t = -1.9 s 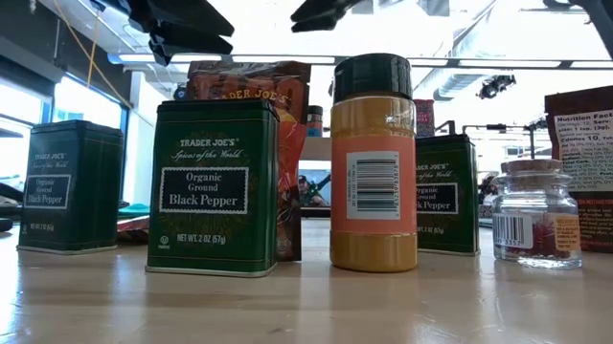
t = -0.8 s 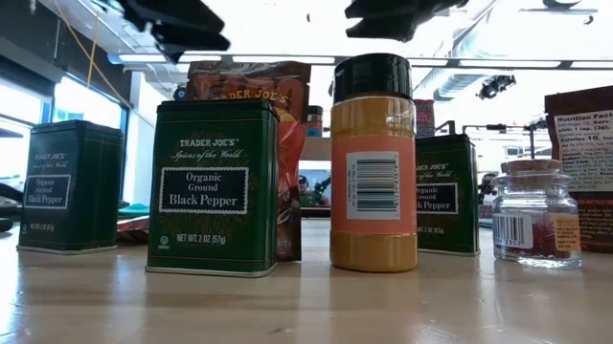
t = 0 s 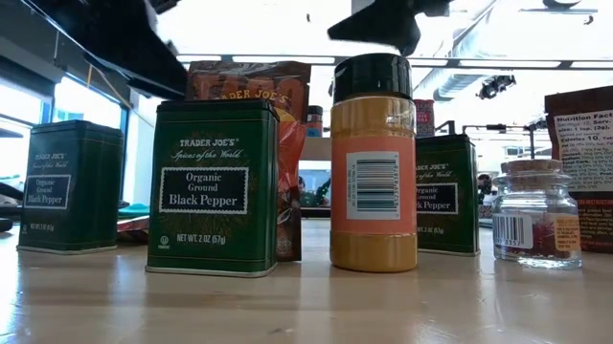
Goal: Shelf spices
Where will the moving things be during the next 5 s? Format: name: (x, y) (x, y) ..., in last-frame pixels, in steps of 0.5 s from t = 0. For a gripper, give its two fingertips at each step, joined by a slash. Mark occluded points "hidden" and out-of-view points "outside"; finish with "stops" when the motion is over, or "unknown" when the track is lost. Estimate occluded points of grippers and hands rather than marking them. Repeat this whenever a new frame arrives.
yellow-lidded spice jar: hidden hidden (283, 189) (285, 178) (286, 151) (291, 118) (297, 64) (317, 90) (315, 111) (315, 115) (316, 116)
robot's left gripper: (207, 104)/(201, 95) (240, 126)/(230, 115) (251, 135)/(241, 120) (259, 132)/(253, 116) (270, 119)/(268, 103) (226, 59)/(222, 38) (203, 43)/(200, 24) (204, 56)/(202, 40) stops
robot's right gripper: outside/(328, 29) (313, 66)/(319, 84) (311, 102)/(308, 121) (279, 118)/(278, 138) (273, 119)/(275, 134) (278, 85)/(281, 101) (282, 16)/(290, 28) (309, 63)/(317, 70) (306, 92)/(315, 100) stops

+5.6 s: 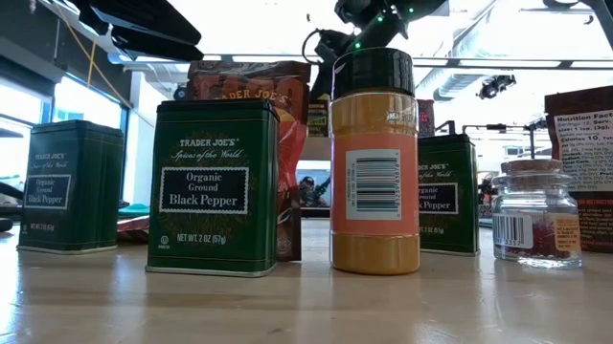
robot's left gripper: (204, 56)/(201, 40) (205, 56)/(202, 40) (205, 55)/(202, 39) (206, 54)/(203, 37) (206, 52)/(204, 34) (206, 52)/(204, 34) (204, 49)/(201, 30) (214, 44)/(212, 24) (223, 49)/(224, 26) (217, 45)/(215, 19) (217, 45)/(215, 18)
robot's right gripper: (308, 96)/(318, 101) (305, 93)/(315, 101) (303, 90)/(316, 95) (305, 69)/(317, 74) (313, 99)/(315, 99) (310, 107)/(311, 107) (316, 34)/(316, 34) outside outside (367, 10)/(357, 66) (370, 94)/(356, 122)

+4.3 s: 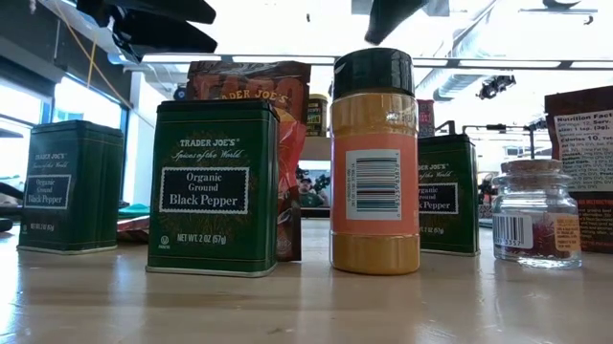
orange spice bottle with black cap: (374, 162) (374, 163) (369, 156) (361, 109) (352, 63) (347, 78) (343, 108) (344, 117) stops
robot's left gripper: (217, 45)/(216, 19) (217, 45)/(215, 18) (217, 45)/(215, 18) (217, 45)/(215, 18) (218, 44)/(217, 18) (222, 41)/(222, 14) (224, 36)/(224, 8) stops
robot's right gripper: outside/(371, 42) (376, 68)/(360, 107) (353, 109)/(349, 123) outside/(353, 5) (344, 18)/(352, 30) (345, 86)/(353, 93) (335, 105)/(343, 110) (332, 107)/(343, 110) (328, 87)/(339, 89) (338, 82)/(343, 85) (343, 100)/(343, 100)

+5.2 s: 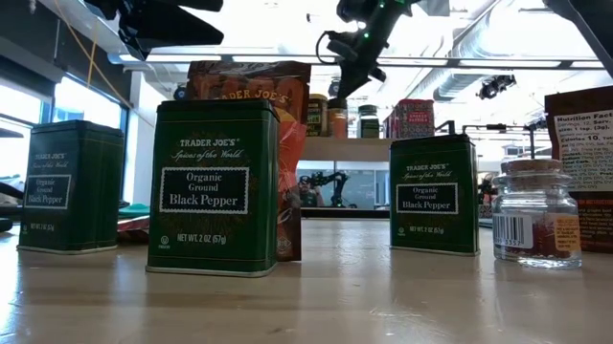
robot's left gripper: (224, 36)/(223, 7) (224, 36)/(223, 6) (224, 36)/(223, 6) (221, 34)/(219, 2) (214, 26)/outside (224, 22)/outside (237, 13)/outside (235, 18)/outside (233, 21)/outside stops
robot's right gripper: (338, 100)/(338, 100) (342, 103)/(342, 103) (340, 92)/(340, 92) (357, 13)/(357, 13) outside outside (468, 68)/(448, 84) (463, 144)/(428, 149) (457, 213)/(428, 206) (424, 180)/(411, 179) (323, 54)/(326, 61)

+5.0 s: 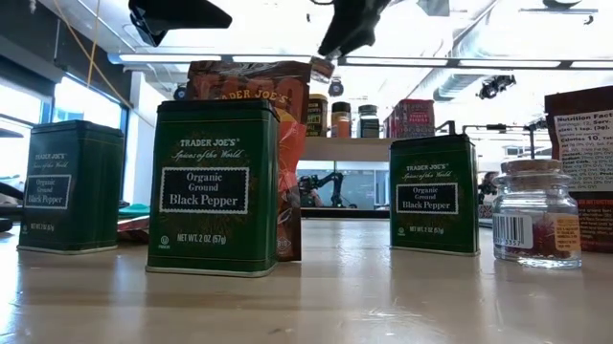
robot's right gripper: (321, 53)/(324, 60) (290, 92)/(295, 97) (281, 115)/(288, 119) (278, 114)/(286, 118) (274, 110)/(283, 114) (306, 60)/(315, 63) (319, 99)/(324, 98) (295, 97)/(295, 97) (278, 118)/(279, 118) (281, 113)/(281, 113) (293, 114)/(293, 114)

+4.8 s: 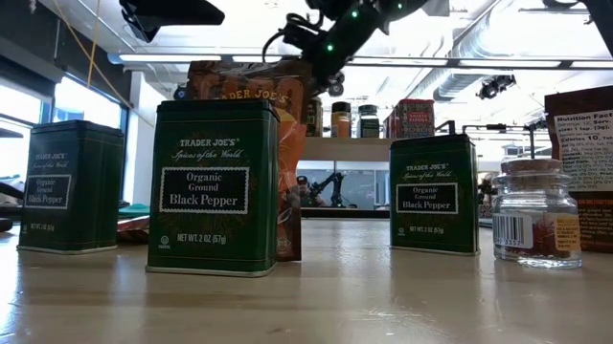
small corked glass jar: (535, 215) (535, 215) (535, 215) (535, 215) (535, 215) (535, 215) (535, 215) (535, 215) (535, 215) (541, 215) (578, 217)
robot's left gripper: (225, 18)/outside (226, 16)/outside (226, 17)/outside (226, 17)/outside (213, 8)/outside (217, 24)/outside (226, 31)/outside stops
robot's right gripper: (285, 104)/(285, 104) (290, 127)/(290, 127) (284, 131)/(284, 131) (281, 123)/(281, 123) (293, 6)/(293, 6) outside outside/(584, 16) outside/(523, 99) (557, 177)/(495, 184) (536, 172)/(516, 177) (532, 112)/(527, 115)

